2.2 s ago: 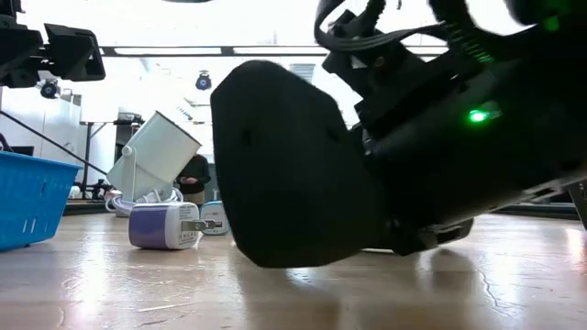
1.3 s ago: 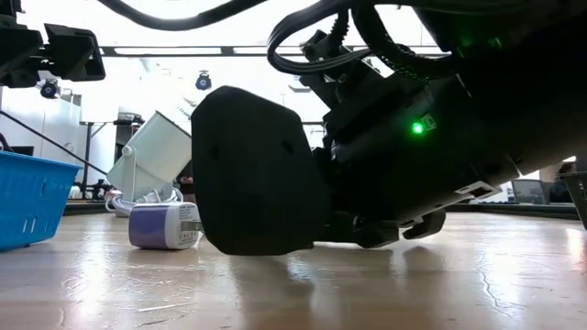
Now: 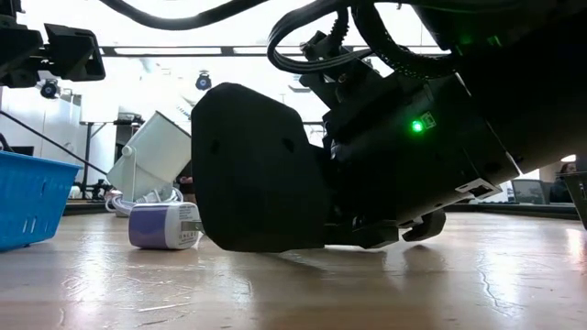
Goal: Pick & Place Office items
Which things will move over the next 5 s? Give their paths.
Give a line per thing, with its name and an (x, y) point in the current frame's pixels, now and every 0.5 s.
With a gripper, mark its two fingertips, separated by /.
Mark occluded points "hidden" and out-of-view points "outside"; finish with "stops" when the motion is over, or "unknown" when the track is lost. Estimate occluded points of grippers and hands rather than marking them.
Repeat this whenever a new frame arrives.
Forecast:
white and teal wall charger: hidden hidden hidden (368, 54) (474, 17) (552, 10) hidden hidden hidden hidden hidden
robot's right gripper: (248, 238)/(274, 238) (248, 237)/(276, 238) (268, 170)/(295, 177) (364, 38)/(381, 58) outside/(502, 14) outside outside outside outside outside outside

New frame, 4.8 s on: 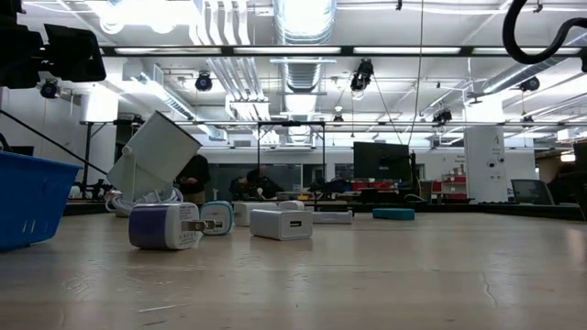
robot's right gripper: outside outside outside outside outside/(521, 13) outside/(410, 4) (321, 45)/(348, 56) (285, 126)/(317, 130) (270, 182)/(304, 180) (258, 209)/(291, 205) (256, 234)/(289, 228)

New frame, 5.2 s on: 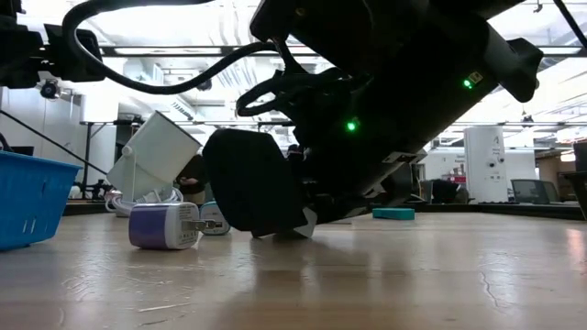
robot's right gripper: (256, 234)/(289, 228) (256, 233)/(289, 227) (259, 232)/(287, 227) (260, 232)/(289, 227) (258, 174)/(286, 173) (290, 71)/(314, 83) outside/(394, 14) outside outside outside outside

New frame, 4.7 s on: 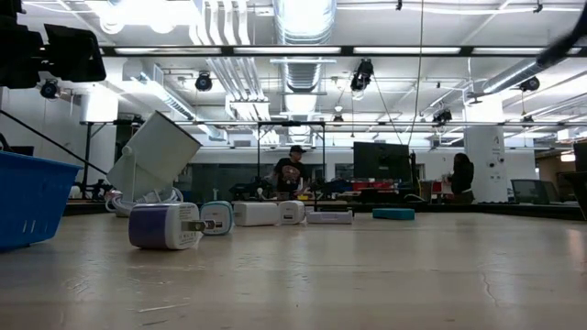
robot's right gripper: outside outside outside outside outside outside outside outside outside (448, 28)/(476, 43) (362, 46)/(393, 59)

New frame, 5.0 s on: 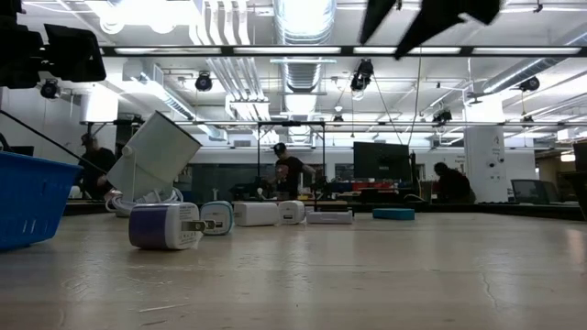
robot's right gripper: (362, 46)/(393, 59) (302, 68)/(331, 86) (282, 107)/(313, 124) (279, 153)/(310, 167) (273, 170)/(305, 184) (277, 181)/(310, 195) (277, 128)/(307, 137) (286, 102)/(310, 106) (307, 61)/(323, 64) (348, 37)/(351, 50) (377, 48)/(377, 60)

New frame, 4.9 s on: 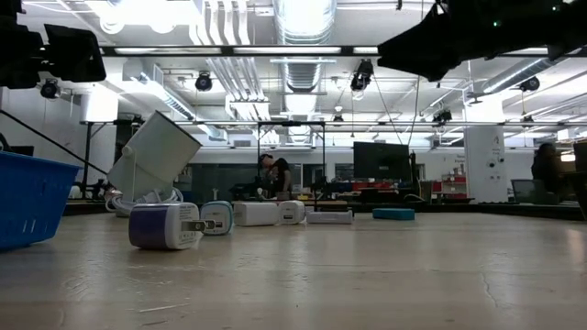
robot's left gripper: (92, 46)/(40, 43) (92, 46)/(40, 43) (92, 46)/(40, 43) (92, 46)/(40, 43) (88, 46)/(31, 37) (127, 88)/(97, 68) (161, 74)/(142, 61) (217, 113)/(209, 100) (254, 154)/(260, 142) (273, 184)/(290, 173) (278, 201)/(296, 194)

